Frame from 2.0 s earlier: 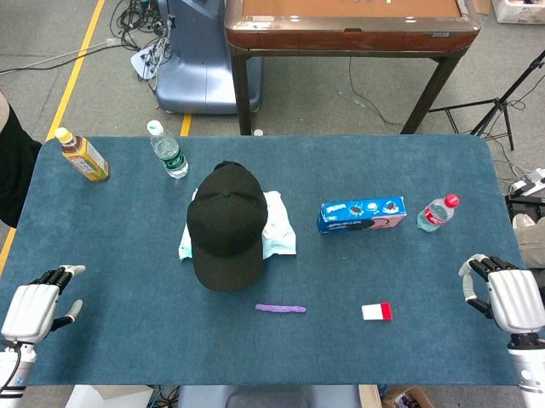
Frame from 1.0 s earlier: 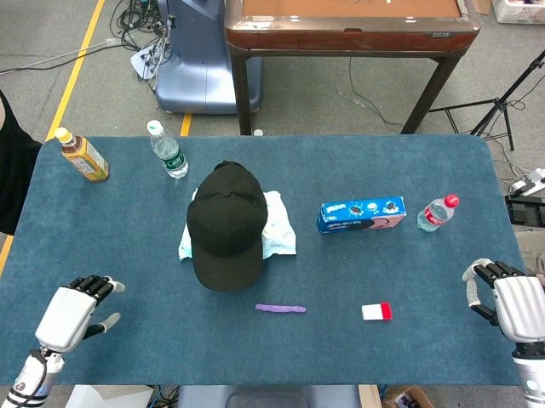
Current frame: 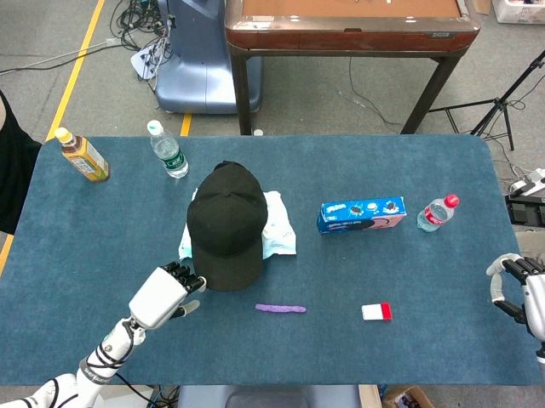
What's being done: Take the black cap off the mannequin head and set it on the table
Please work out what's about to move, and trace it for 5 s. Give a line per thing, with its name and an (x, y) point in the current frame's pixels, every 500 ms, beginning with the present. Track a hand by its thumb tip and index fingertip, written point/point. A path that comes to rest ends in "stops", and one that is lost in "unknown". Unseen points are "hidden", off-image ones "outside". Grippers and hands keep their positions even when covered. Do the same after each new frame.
black baseball cap: (227, 225) (227, 225) (227, 225) (227, 225) (227, 223) (226, 222) (227, 221) (229, 220) (229, 218) (228, 211) (230, 201)
left robot hand: (198, 303)/(203, 289) (213, 293)/(215, 282) (221, 292)/(221, 281) (224, 290)/(222, 278) (223, 284)/(221, 270) (222, 280)/(227, 259) (220, 276)/(225, 260) (219, 274)/(223, 262) (217, 269)/(218, 259) (214, 255)/(214, 245) (215, 236)/(215, 227)

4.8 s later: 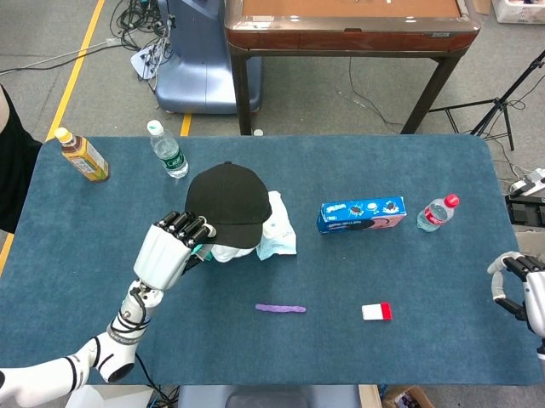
black baseball cap: (228, 205) (232, 196) (229, 178) (215, 156) (191, 137) (158, 145) (124, 159) (106, 185) (100, 210) (97, 238) (97, 257)
left robot hand: (214, 242)/(213, 234) (216, 226)/(217, 218) (214, 205)/(215, 196) (203, 181)/(202, 173) (179, 160)/(176, 153) (142, 169)/(138, 163) (108, 186)/(105, 180) (94, 209)/(92, 204) (91, 242)/(91, 234) (88, 267)/(91, 249) (77, 291)/(80, 265)

